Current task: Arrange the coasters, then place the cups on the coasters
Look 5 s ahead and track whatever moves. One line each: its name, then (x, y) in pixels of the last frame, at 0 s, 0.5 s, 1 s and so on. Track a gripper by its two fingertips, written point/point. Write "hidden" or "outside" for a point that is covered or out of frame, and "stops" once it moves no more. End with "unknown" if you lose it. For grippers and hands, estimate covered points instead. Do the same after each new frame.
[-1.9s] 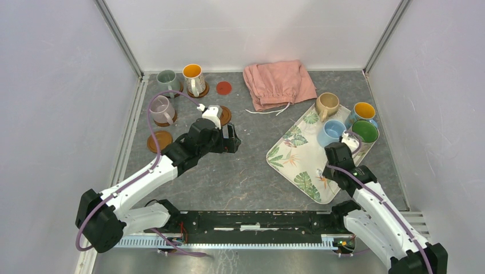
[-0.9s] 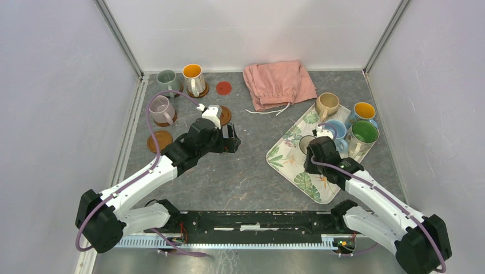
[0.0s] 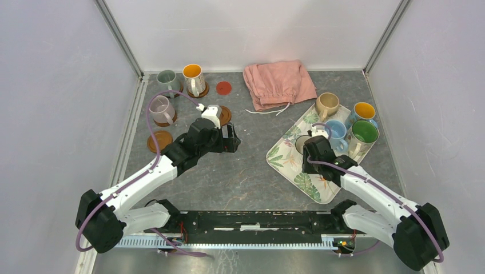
white mug with black rim: (305, 146) (297, 135) (276, 118) (248, 96) (227, 86) (220, 83) (226, 77) (227, 77) (225, 80) (222, 80) (220, 79)
robot's left gripper: (219, 139)/(239, 141) (217, 136)/(236, 137) (207, 132)/(227, 132) (195, 137)/(216, 138) (188, 142)/(209, 142) (184, 142)/(205, 142) (182, 142)/(204, 141) stops
robot's right gripper: (303, 166)/(309, 166) (305, 163)/(308, 162) (281, 134)/(284, 133) (256, 114)/(259, 113) (236, 100)/(238, 98) (226, 96)/(228, 95) (233, 87)/(235, 85) (229, 90)/(231, 89) (229, 93)/(231, 92) (229, 94)/(231, 93) (226, 88)/(230, 87)

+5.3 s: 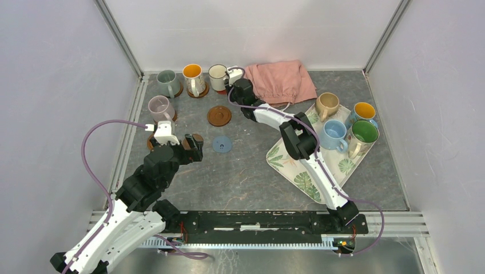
robot's right gripper: (226, 89)/(230, 87) (225, 85)/(232, 82) (225, 81)/(231, 78) (225, 83)/(230, 81) (226, 82)/(228, 81) (227, 84)/(229, 83) (228, 86)/(230, 85) (228, 86)/(230, 85) (227, 88)/(231, 86) (225, 89)/(238, 82) (240, 94)/(260, 87)

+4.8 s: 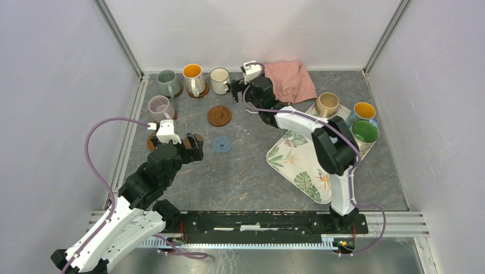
light blue mug: (334, 134) (334, 134) (334, 134) hidden (331, 135) (331, 135) (327, 134) (322, 134) (316, 135) (306, 137) (293, 141)
robot's left gripper: (179, 143)/(201, 141) (193, 139)/(214, 139) (201, 135)/(222, 136) (203, 135)/(224, 136) (203, 135)/(224, 135) (203, 134)/(224, 135) (202, 134)/(223, 135) (204, 135)/(225, 136) (206, 135)/(226, 137) (208, 137)/(228, 138) (226, 147)/(245, 149)
robot's right gripper: (232, 89)/(251, 82) (262, 107)/(284, 104) (298, 120)/(321, 121) (321, 133)/(344, 138) (326, 133)/(347, 140) (324, 133)/(345, 140) (311, 136)/(331, 140) (309, 142)/(330, 144) (314, 146)/(320, 147) (295, 151)/(299, 152) (282, 151)/(298, 151)

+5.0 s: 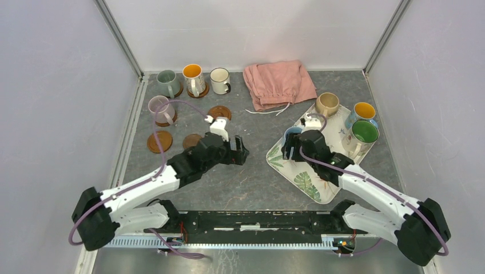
light blue mug: (293, 142) (293, 142) (296, 141) (297, 141) (295, 141) (285, 143) (265, 131) (229, 114) (214, 110) stops
robot's left gripper: (229, 149)/(248, 151) (264, 150)/(284, 156) (281, 152)/(299, 159) (285, 153)/(293, 157) (287, 155)/(290, 156) (277, 156)/(280, 158) (259, 142)/(262, 143) (225, 125)/(229, 125) (215, 123)/(219, 123) (217, 118)/(220, 117) (219, 119)/(222, 119)
robot's right gripper: (283, 149)/(299, 149) (309, 134)/(332, 136) (319, 133)/(344, 134) (317, 132)/(342, 132) (315, 131)/(340, 131) (313, 129)/(338, 130) (312, 128)/(337, 129) (309, 130)/(333, 130) stops

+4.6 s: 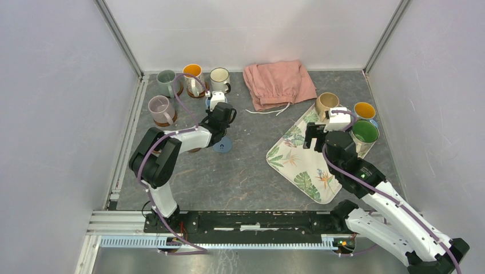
robot's left gripper: (217, 118)/(221, 118) (219, 119)/(222, 119) (217, 122)/(220, 122) (216, 122)/(221, 122) (215, 121)/(224, 120) (211, 117)/(224, 115) (209, 119)/(228, 117) (221, 139)/(242, 141) (223, 146)/(242, 150) stops
robot's right gripper: (307, 131)/(331, 130) (306, 131)/(330, 130) (304, 132)/(329, 131) (304, 132)/(328, 131) (304, 132)/(328, 131) (303, 132)/(327, 131) (302, 134)/(326, 134) (302, 136)/(326, 136) (319, 125)/(338, 130) (319, 114)/(331, 117) (322, 114)/(328, 115)

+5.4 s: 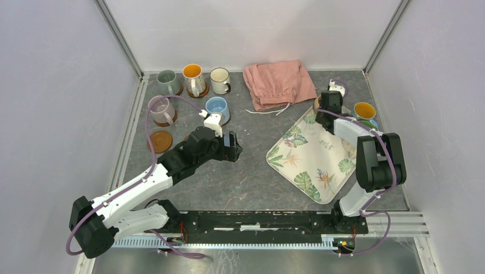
tan mug: (324, 107) (317, 123) (305, 134) (295, 143) (290, 144) (290, 144) (291, 144) (292, 145) (292, 145) (290, 146) (284, 148)
robot's left gripper: (222, 144)/(241, 148) (222, 145)/(242, 149) (223, 147)/(243, 150) (234, 153)/(253, 158) (235, 155)/(254, 159) (236, 158)/(255, 163) (255, 158)/(274, 166) (273, 158)/(289, 164) (281, 157)/(289, 161) (281, 157)/(284, 159) (265, 158)/(269, 159)
robot's right gripper: (322, 117)/(325, 117) (316, 135)/(319, 135) (302, 153)/(306, 153) (291, 157)/(298, 157) (276, 157)/(289, 157) (275, 147)/(294, 146) (293, 140)/(314, 137) (303, 133)/(326, 130) (307, 129)/(332, 126) stops

